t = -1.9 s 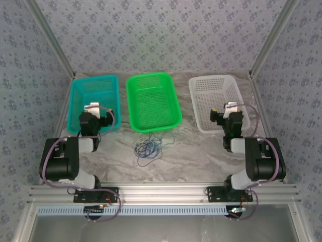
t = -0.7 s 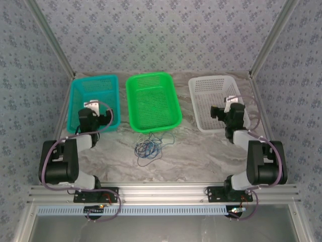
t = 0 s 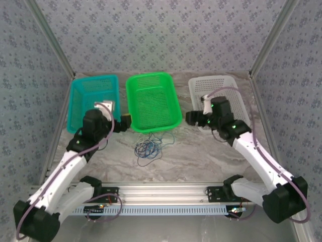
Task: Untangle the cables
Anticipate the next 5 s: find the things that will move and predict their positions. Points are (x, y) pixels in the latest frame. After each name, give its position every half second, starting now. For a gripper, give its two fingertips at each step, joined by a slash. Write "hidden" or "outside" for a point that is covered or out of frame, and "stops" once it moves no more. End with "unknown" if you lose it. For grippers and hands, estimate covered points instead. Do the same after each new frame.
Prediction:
thin black cable: (150, 149) (150, 149) (150, 149) (150, 149) (154, 144) (158, 140) (159, 139) (154, 141) (155, 137) stops
thin black cable: (150, 145) (150, 145) (150, 145) (150, 145) (152, 145) (155, 145) (155, 148) (155, 151) (156, 150) (159, 151) (161, 152)
blue cable: (152, 148) (152, 148) (152, 148) (152, 148) (154, 147) (157, 147) (158, 149) (158, 150) (159, 150) (162, 150) (164, 150)
thin white cable: (146, 144) (146, 144) (146, 144) (146, 144) (149, 144) (152, 144) (153, 146) (154, 147) (155, 147) (157, 147) (159, 147)
robot's left gripper: (110, 113)/(128, 115) (118, 134)/(134, 136) (119, 136)/(135, 138) (117, 136)/(134, 138) (124, 137)/(139, 141) (147, 139)/(159, 150) (163, 139)/(168, 143) (163, 128)/(163, 128) (165, 114)/(165, 114) (165, 111)/(165, 111) (159, 106)/(159, 106)
robot's right gripper: (188, 115)/(201, 114) (163, 148)/(174, 146) (157, 151)/(164, 150) (160, 149)/(161, 149) (163, 137)/(164, 137) (167, 126)/(167, 126) (166, 123)/(166, 123) (173, 122)/(187, 121) (166, 144)/(181, 137) (152, 136)/(167, 130) (159, 124)/(162, 123)

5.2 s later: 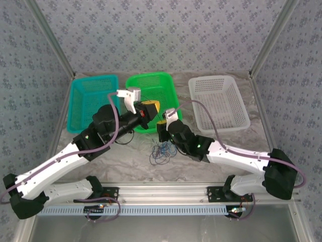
thin black cable: (157, 137) (161, 138) (168, 134) (174, 122) (176, 110) (178, 105) (193, 93) (220, 80) (235, 77) (232, 91) (227, 89)
thin black cable: (161, 152) (162, 152) (163, 150) (165, 148) (168, 145) (169, 143) (172, 138) (175, 135) (174, 138) (173, 141) (173, 141)
blue cable: (165, 150) (166, 150) (167, 149) (168, 150) (169, 150) (170, 150) (170, 151) stops
thin white cable: (160, 147) (161, 147) (162, 146) (164, 146) (166, 145) (167, 143) (169, 142) stops
robot's left gripper: (158, 103)/(158, 103) (149, 100)/(164, 104) (144, 115)/(160, 121) (148, 127)/(163, 134) (165, 130)/(178, 140) (172, 125)/(182, 131) (173, 128)/(181, 132) (171, 133)/(177, 136) (168, 137)/(173, 140) (165, 135)/(173, 139) (163, 132)/(174, 137)
robot's right gripper: (159, 123)/(160, 123) (165, 112)/(165, 112) (177, 93)/(178, 93) (180, 81)/(181, 81) (177, 65)/(178, 65) (178, 61)/(179, 61) (199, 46)/(200, 46) (240, 25)/(240, 25) (266, 14)/(266, 15) (246, 27)/(247, 28) (245, 37)/(246, 38)

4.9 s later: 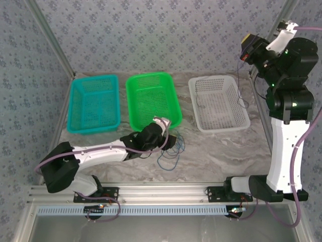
thin black cable: (227, 88) (224, 96) (221, 100) (213, 111) stops
robot's left gripper: (164, 132)/(174, 137) (160, 133)/(171, 137) (159, 133)/(170, 137) (157, 133)/(169, 137) (148, 132)/(163, 136) (140, 134)/(156, 138) (139, 135)/(155, 139) (138, 135)/(155, 139) (138, 136)/(155, 140) (136, 136)/(153, 140) (145, 134)/(160, 140)
robot's right gripper: (247, 37)/(248, 37) (232, 55)/(232, 55) (230, 74)/(231, 74) (220, 93)/(232, 97) (194, 108)/(207, 110) (173, 138)/(182, 140) (171, 140)/(179, 143) (173, 141)/(181, 144) (174, 143)/(176, 144) (175, 130)/(176, 130) (180, 125)/(181, 125)

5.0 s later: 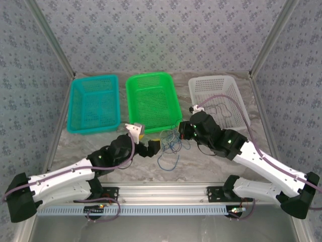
thin black cable: (175, 135) (174, 135) (174, 135) (174, 136) (174, 136) (173, 137) (173, 137) (175, 135) (176, 127) (177, 123) (175, 138)
thin white cable: (169, 139) (169, 139) (170, 139) (170, 140) (171, 141) (171, 141) (171, 141) (171, 142) (173, 144) (172, 146) (172, 149)
robot's left gripper: (144, 135)/(159, 140) (158, 129)/(171, 138) (169, 126)/(179, 137) (178, 133)/(179, 135) (178, 132)/(178, 132) (178, 134)/(178, 134) (177, 135)/(177, 135) (180, 138)/(180, 138) (180, 144)/(180, 144) (176, 147)/(176, 147) (171, 149)/(171, 149)
robot's right gripper: (180, 125)/(181, 125) (177, 126)/(178, 126) (177, 125)/(177, 125) (178, 124)/(179, 124) (180, 121)/(190, 127) (180, 122)/(186, 132) (174, 118)/(176, 132) (170, 117)/(171, 128) (174, 91)/(175, 98) (179, 88)/(181, 92) (195, 87)/(197, 88)

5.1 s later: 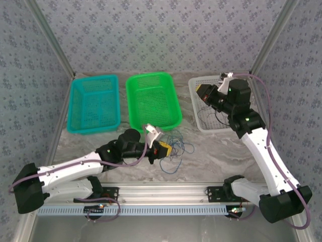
thin black cable: (174, 142) (174, 142) (174, 141) (175, 139) (175, 139) (175, 140) (175, 140) (176, 140) (184, 128) (192, 115) (201, 107)
robot's left gripper: (171, 149)/(171, 149) (170, 147)/(170, 147) (173, 145)/(173, 146) (178, 147)/(178, 147) (174, 151)/(174, 152) (171, 152)/(171, 152) (170, 151)/(171, 151) (174, 147)/(175, 147) (181, 152)/(181, 153) (183, 154)/(184, 154) (186, 153)/(186, 154)
robot's right gripper: (197, 88)/(197, 89) (185, 112)/(192, 117) (170, 125)/(175, 135) (161, 125)/(165, 133) (182, 99)/(184, 103) (193, 89)/(196, 92) (176, 123)/(183, 133) (167, 127)/(172, 140) (166, 125)/(168, 130) (193, 84)/(193, 84) (208, 83)/(208, 84)

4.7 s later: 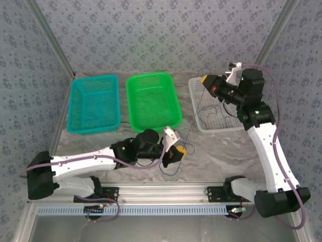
thin black cable: (195, 110) (204, 104) (214, 99) (221, 93) (223, 87) (227, 82) (235, 72) (245, 64) (232, 81) (223, 103) (211, 114)
thin white cable: (177, 149) (178, 148) (179, 146) (181, 145) (182, 145) stops
robot's left gripper: (186, 153)/(186, 153) (182, 152)/(186, 156) (173, 133)/(185, 145) (154, 123)/(170, 133) (172, 130)/(186, 141) (189, 126)/(203, 139) (193, 135)/(201, 143) (186, 143)/(190, 147) (182, 134)/(192, 142) (168, 129)/(181, 137) (159, 131)/(173, 138)
robot's right gripper: (201, 80)/(201, 80) (214, 79)/(214, 79) (228, 56)/(228, 56) (240, 48)/(241, 48) (240, 43)/(240, 44) (237, 44)/(237, 44) (248, 35)/(248, 35) (254, 26)/(254, 26) (234, 48)/(234, 48) (220, 82)/(220, 82) (211, 101)/(219, 104)

